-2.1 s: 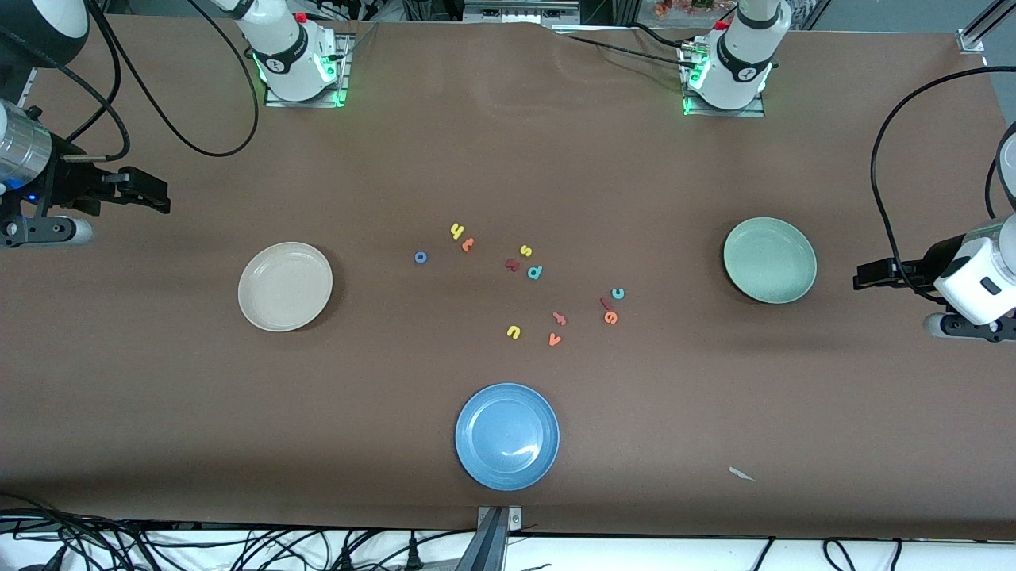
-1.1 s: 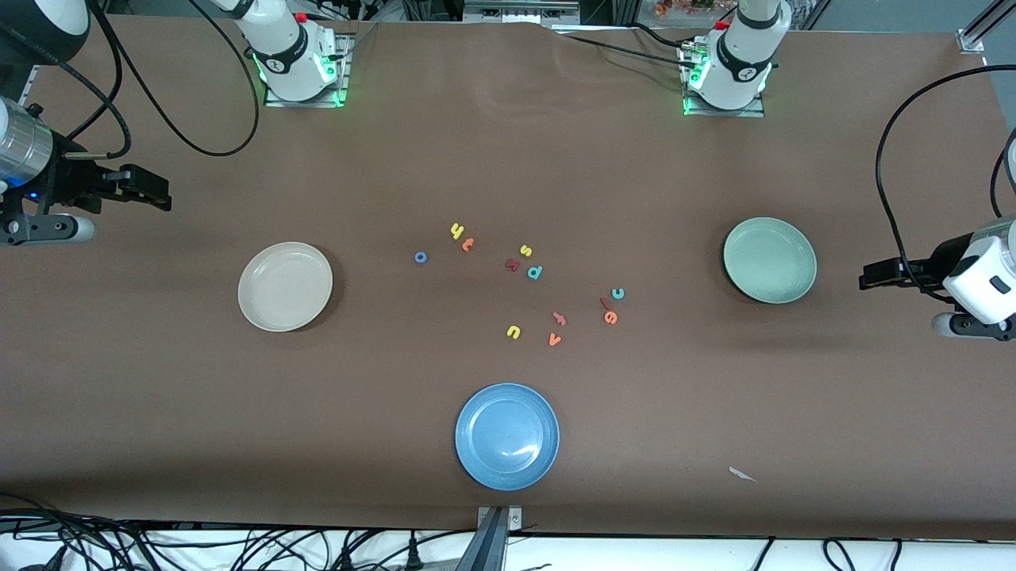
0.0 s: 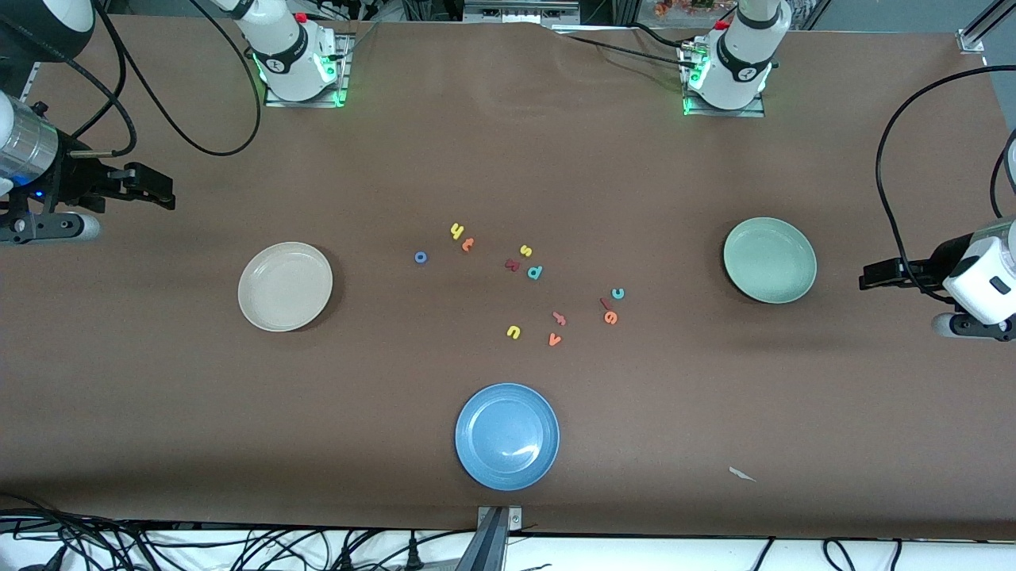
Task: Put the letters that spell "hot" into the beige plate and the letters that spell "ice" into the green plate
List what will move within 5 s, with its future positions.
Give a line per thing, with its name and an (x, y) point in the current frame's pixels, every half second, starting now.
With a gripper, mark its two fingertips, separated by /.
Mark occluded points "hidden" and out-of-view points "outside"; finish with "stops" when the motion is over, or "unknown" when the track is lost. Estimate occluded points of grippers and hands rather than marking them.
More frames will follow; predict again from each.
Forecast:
robot's left gripper: (862, 283)/(919, 287) (862, 283)/(919, 287) (862, 283)/(918, 287) (860, 283)/(916, 287) (859, 283)/(916, 287) (858, 284)/(914, 287) (857, 284)/(914, 287) (856, 283)/(913, 287) (805, 289)/(858, 289) (716, 310)/(762, 302) (645, 307)/(688, 296)

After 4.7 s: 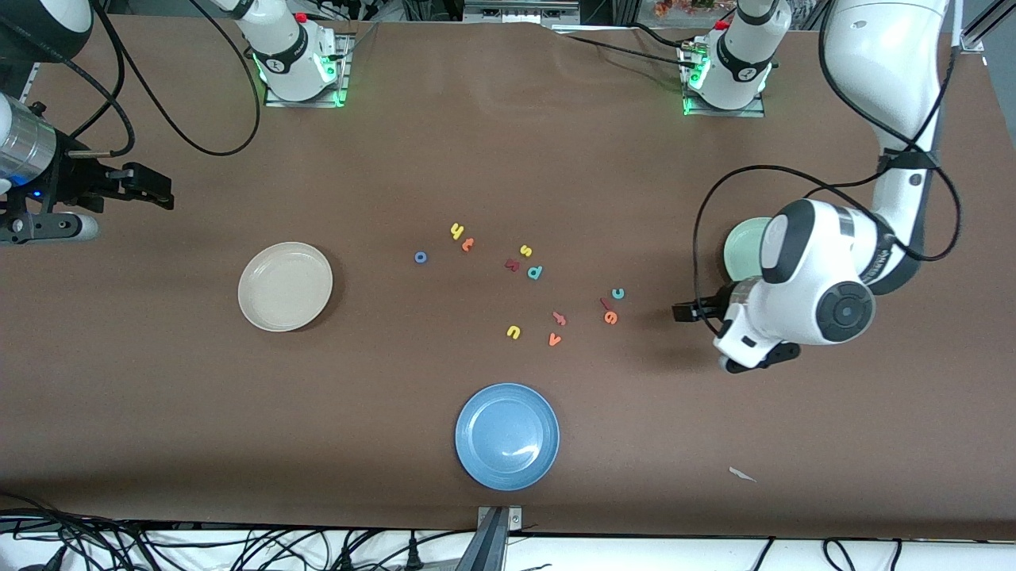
teal letter c: (618, 293) (618, 293) hidden hidden hidden hidden hidden hidden (753, 263) (776, 255) hidden
robot's left gripper: (679, 308)/(723, 298) (619, 301)/(660, 292) (611, 291)/(649, 287) (600, 287)/(632, 283) (601, 291)/(628, 288) (606, 292)/(624, 289) (610, 293)/(621, 292) (648, 289)/(659, 288) (755, 261)/(766, 260) (766, 251)/(776, 251) (752, 250)/(767, 250)
robot's right gripper: (106, 207)/(170, 204) (107, 206)/(170, 203) (118, 210)/(180, 206) (163, 211)/(223, 203) (241, 216)/(298, 210) (315, 243)/(367, 233) (364, 242)/(410, 232) (376, 235)/(420, 226) (383, 247)/(424, 238) (393, 253)/(432, 243) (396, 254)/(434, 245)

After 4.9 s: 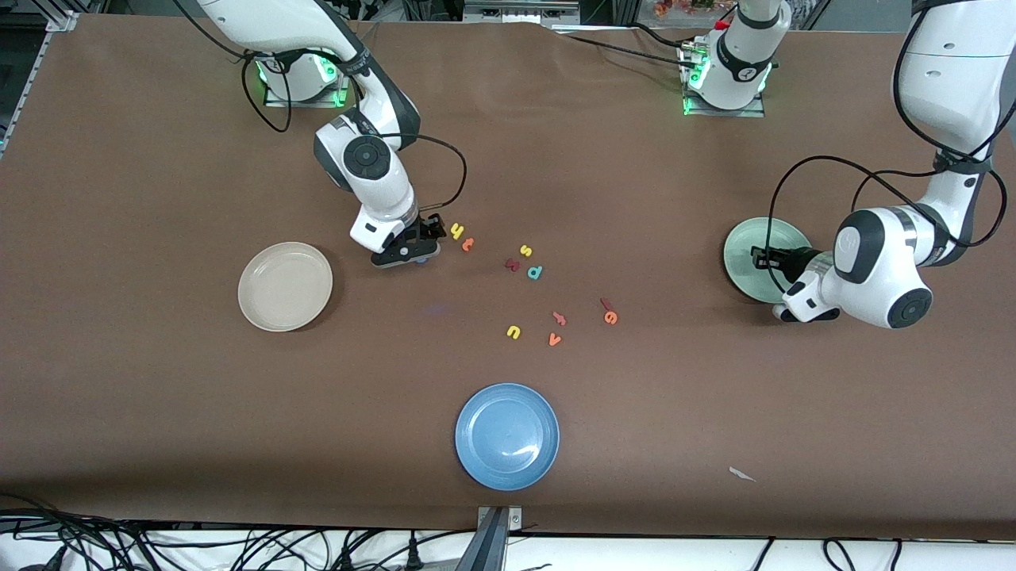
blue letter o: (421, 257) hidden hidden hidden hidden hidden hidden (272, 295) stops
robot's left gripper: (753, 250)/(765, 250) (750, 260)/(787, 259) (697, 310)/(735, 292) (626, 330)/(657, 305) (593, 320)/(620, 297) (596, 314)/(612, 301) (591, 309)/(605, 298) (599, 306)/(601, 305) (644, 305)/(646, 303) (725, 266)/(728, 265) (772, 233)/(775, 232)
robot's right gripper: (395, 253)/(433, 244) (402, 256)/(437, 248) (411, 256)/(436, 250) (419, 256)/(430, 253) (399, 260)/(410, 257) (317, 273)/(329, 268) (258, 281)/(270, 275) (245, 285)/(278, 270) (309, 270)/(343, 261) (377, 238)/(411, 238) (413, 227)/(444, 236)

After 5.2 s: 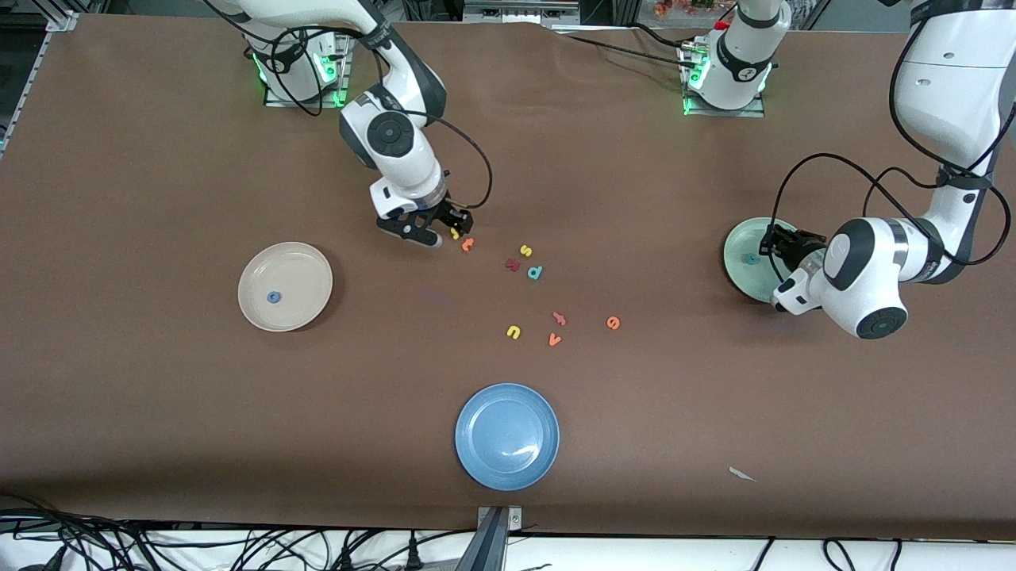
yellow letter h: (456, 230) (456, 230) (456, 230) (456, 230) (456, 230) (453, 230) (435, 268) (423, 298) stops
robot's left gripper: (771, 228)/(774, 228) (760, 235)/(790, 233) (730, 287)/(770, 270) (650, 341)/(682, 315) (611, 340)/(640, 318) (600, 331)/(624, 312) (600, 327)/(617, 314) (604, 326)/(612, 319) (655, 325)/(665, 318) (754, 261)/(767, 258) (813, 257)/(824, 255)
robot's right gripper: (430, 223)/(460, 233) (442, 218)/(469, 228) (443, 220)/(470, 230) (444, 221)/(464, 228) (445, 221)/(463, 228) (448, 223)/(460, 227) (451, 225)/(457, 227) (426, 229)/(433, 231) (404, 249)/(435, 255) (404, 279)/(435, 284) (405, 291)/(434, 296)

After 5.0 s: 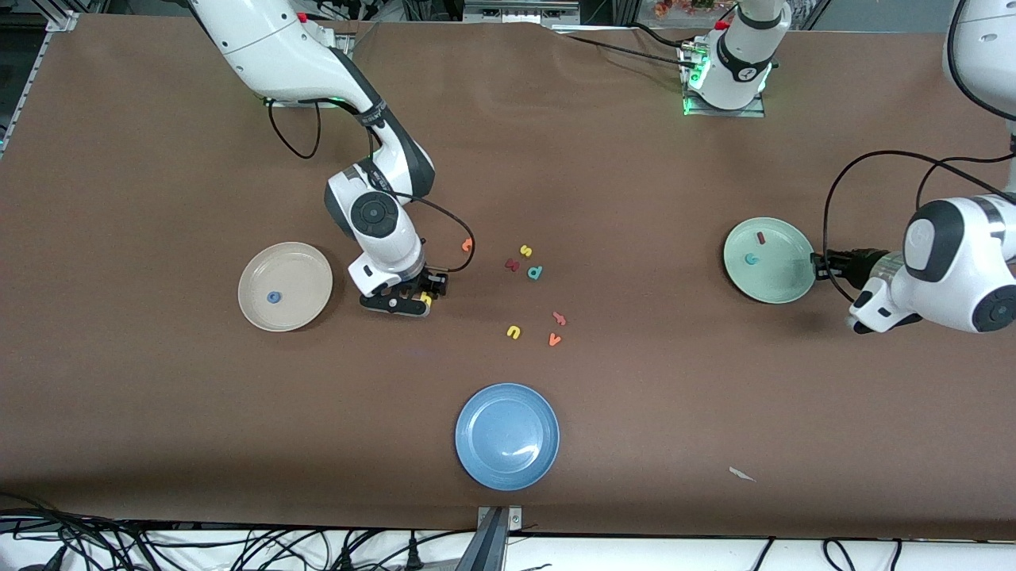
yellow letter h: (424, 300) (424, 300) (421, 301) (421, 301) (421, 302) (421, 303) (421, 305) hidden hidden hidden (308, 279)
robot's left gripper: (814, 257)/(825, 254) (781, 253)/(792, 251) (789, 269)/(830, 263) (830, 285)/(882, 279) (835, 293)/(890, 289) (824, 290)/(882, 288) (811, 290)/(868, 289) stops
robot's right gripper: (405, 291)/(434, 295) (409, 294)/(435, 298) (407, 301)/(426, 303) (410, 301)/(424, 303) (410, 303)/(427, 305) (411, 305)/(429, 307) (412, 307)/(428, 308) (414, 307)/(426, 308) (391, 287)/(404, 287) (303, 290)/(317, 288) (287, 284)/(311, 281)

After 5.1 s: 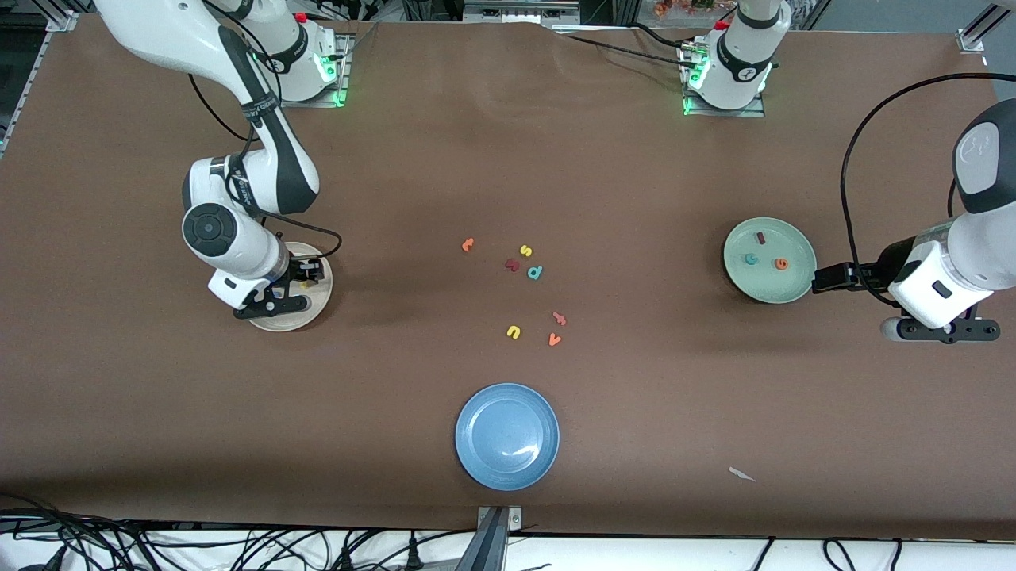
robot's right gripper: (286, 284)/(313, 280) (319, 275)/(350, 273) (394, 252)/(425, 256) (436, 243)/(464, 251) (454, 240)/(479, 250) (456, 242)/(478, 250) (464, 246)/(472, 249) (447, 249)/(455, 252) (345, 261)/(354, 261) (279, 272)/(289, 270) (261, 273)/(294, 267)

